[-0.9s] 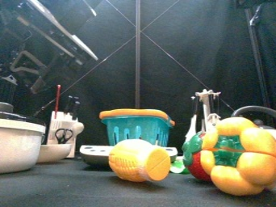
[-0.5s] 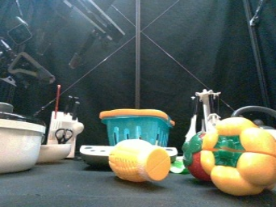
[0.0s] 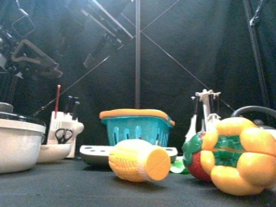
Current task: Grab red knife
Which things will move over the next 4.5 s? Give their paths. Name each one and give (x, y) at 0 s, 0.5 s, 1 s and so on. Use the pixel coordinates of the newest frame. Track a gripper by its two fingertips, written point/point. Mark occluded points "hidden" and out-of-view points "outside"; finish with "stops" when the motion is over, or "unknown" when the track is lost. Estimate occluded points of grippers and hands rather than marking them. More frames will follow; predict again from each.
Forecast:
red knife: (56, 119) (56, 119) (56, 119) (56, 119) (56, 119) (56, 119) (55, 119) (56, 114) (59, 97) (63, 73)
white knife block: (63, 134) (63, 134) (63, 134) (63, 134) (63, 134) (61, 135) (60, 135) (60, 135) (58, 134) (57, 134)
left gripper: (61, 72)/(60, 76) (65, 60)/(64, 67) (58, 75)/(55, 81) stops
right gripper: (61, 48)/(85, 66) (56, 52)/(80, 68) (49, 68)/(70, 82) (48, 78)/(70, 89) (49, 86)/(68, 95) (54, 88)/(65, 93) (59, 90)/(63, 91) (61, 84)/(65, 85) (63, 65)/(67, 66) (68, 39)/(72, 40)

